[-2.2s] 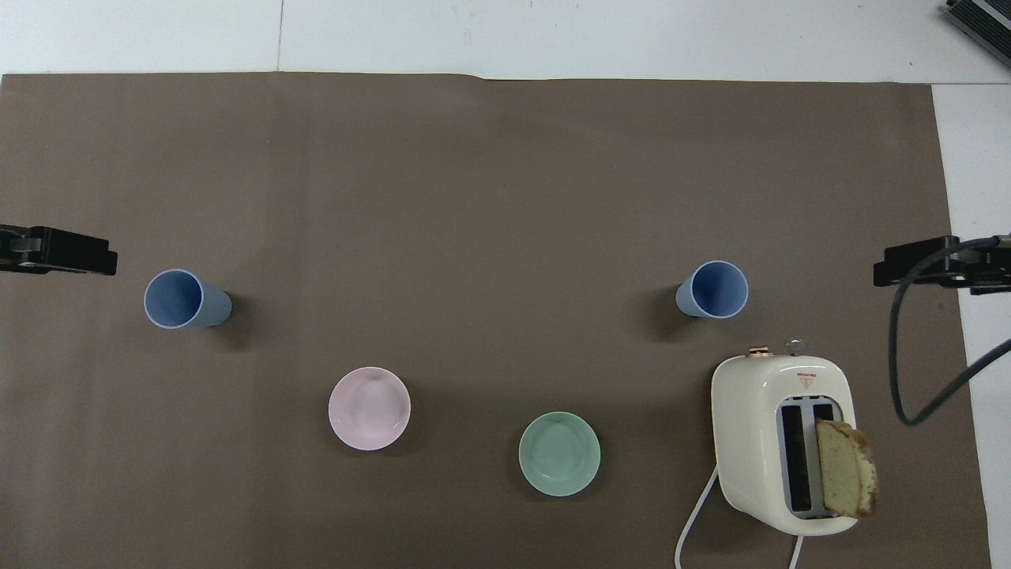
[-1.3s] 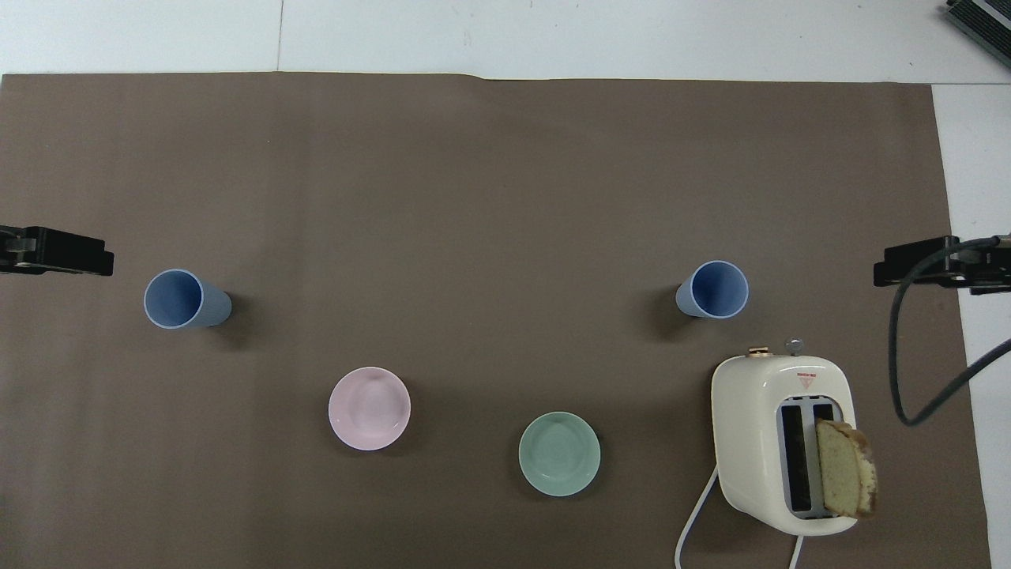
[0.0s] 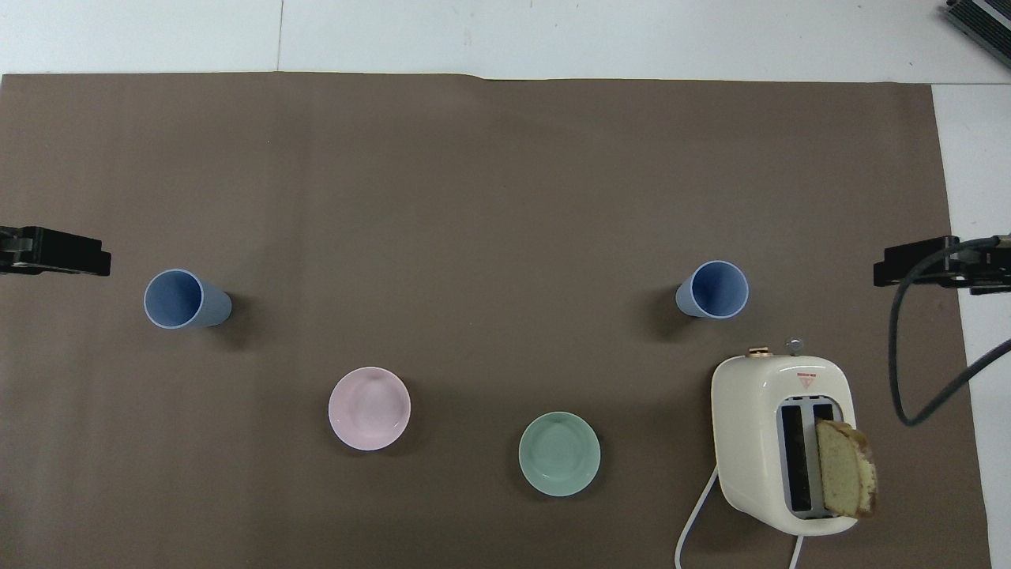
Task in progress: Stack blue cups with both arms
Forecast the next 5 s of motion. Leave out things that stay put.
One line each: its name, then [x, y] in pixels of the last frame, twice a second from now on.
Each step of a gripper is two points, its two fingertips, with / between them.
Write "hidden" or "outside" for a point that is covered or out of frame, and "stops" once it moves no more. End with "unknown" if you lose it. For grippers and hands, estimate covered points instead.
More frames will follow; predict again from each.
blue cup: [185, 300] [185, 300] [185, 300] [185, 300] [185, 300] [186, 300] [198, 263] [267, 230] [398, 239] [454, 265] [472, 284]
robot's left gripper: [98, 262]/[1, 262] [68, 250]/outside [86, 249]/[8, 261] [147, 287]/[81, 299] [177, 308]/[116, 319] [164, 309]/[154, 311] [146, 264]/[143, 265] [267, 233]/[264, 234] [397, 253]/[394, 254] [444, 275]/[441, 276] [448, 293]/[445, 294]

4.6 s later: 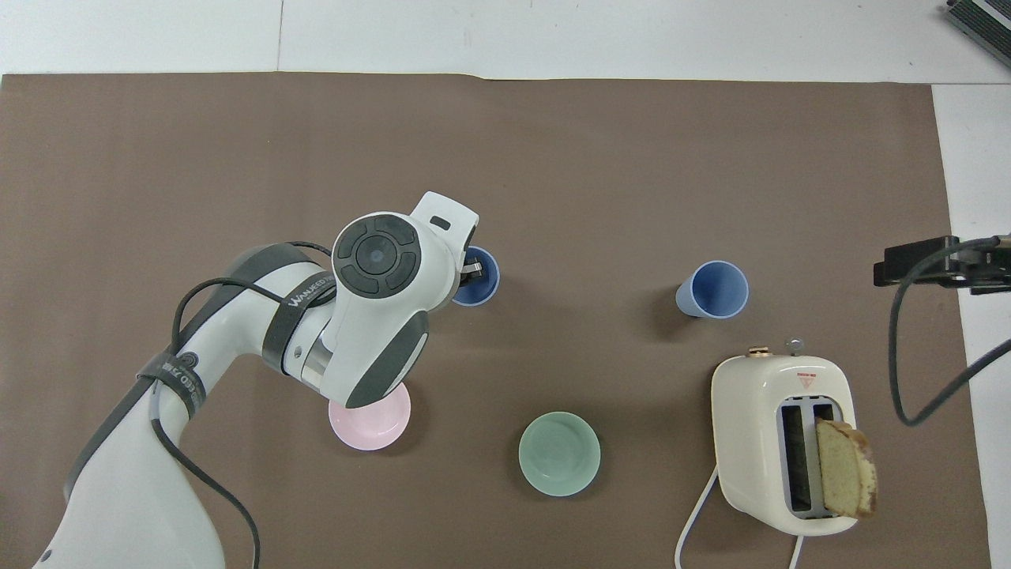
blue cup: [712, 291] [712, 291] [712, 291] [712, 291] [712, 291] [712, 291] [712, 291] [712, 291] [707, 272] [687, 252] [620, 238]
robot's left gripper: [446, 281]/[443, 282] [449, 292]/[446, 293] [460, 273]/[418, 286] [359, 237]/[292, 252] [253, 235]/[181, 241] [170, 250]/[93, 248] [102, 253]/[6, 248] [88, 256]/outside [90, 270]/outside [88, 281]/outside [87, 281]/outside
robot's right gripper: [972, 283]/[881, 275] [972, 283]/[881, 275] [971, 284]/[880, 276] [904, 268]/[826, 261] [818, 265]/[754, 260] [784, 273]/[724, 270] [772, 282]/[715, 279] [751, 282]/[723, 280] [738, 279]/[734, 279] [710, 246]/[706, 245] [617, 250]/[613, 250]

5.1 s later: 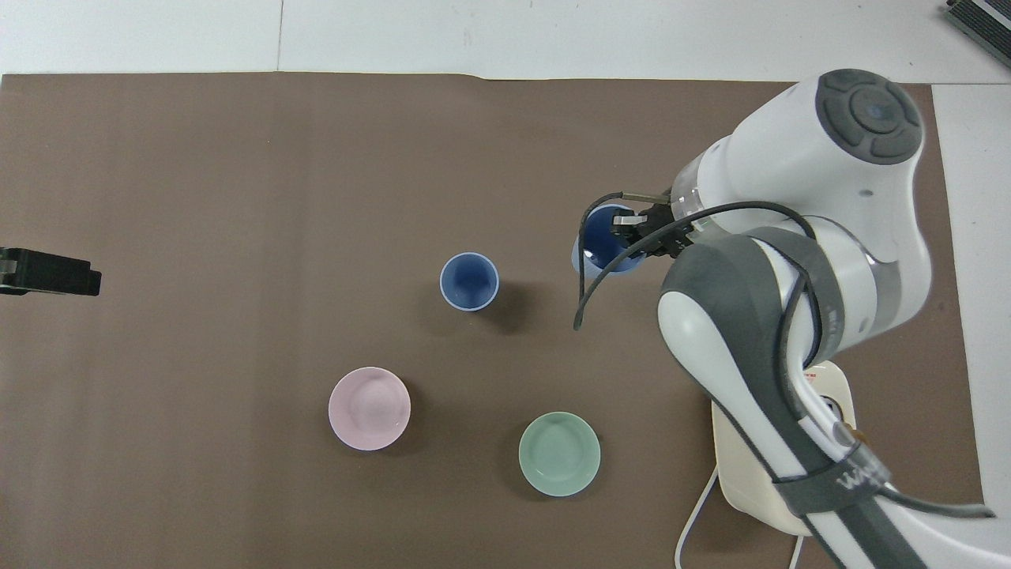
blue cup: [608, 239] [495, 239] [469, 254] [464, 264] [466, 271] [466, 279] stops
robot's right gripper: [606, 249]/[602, 249] [532, 249]/[527, 248] [498, 264]/[494, 264] [499, 270]/[495, 270] [500, 276]/[496, 275] [501, 277]/[498, 276] [518, 274]/[480, 269] [587, 252]/[522, 244] [715, 214]/[642, 218] [830, 188]/[750, 201] [882, 212]/[793, 224]

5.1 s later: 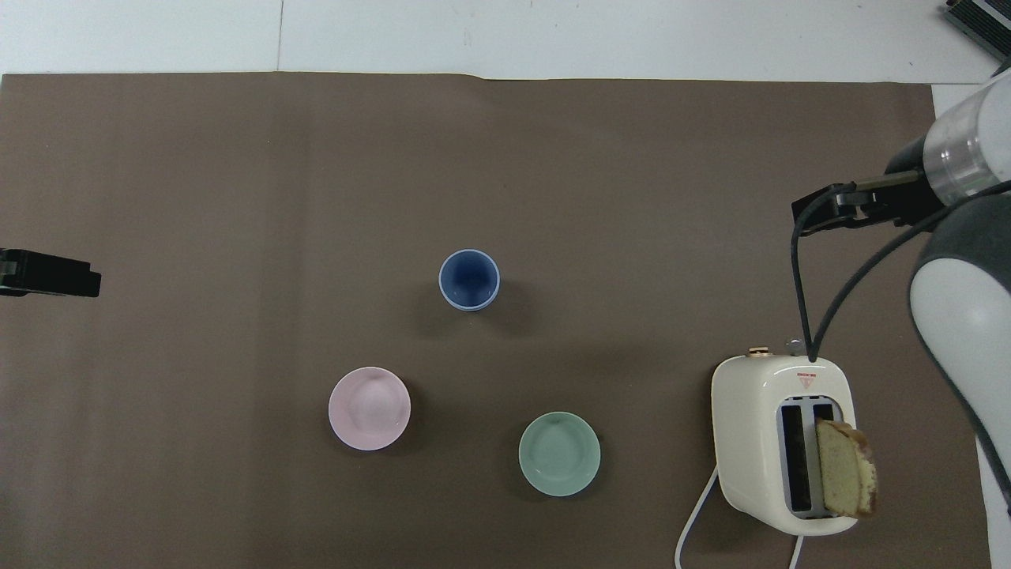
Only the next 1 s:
robot's right gripper: [896, 218]/[807, 226] [921, 233]/[834, 235] [941, 245]/[849, 248]

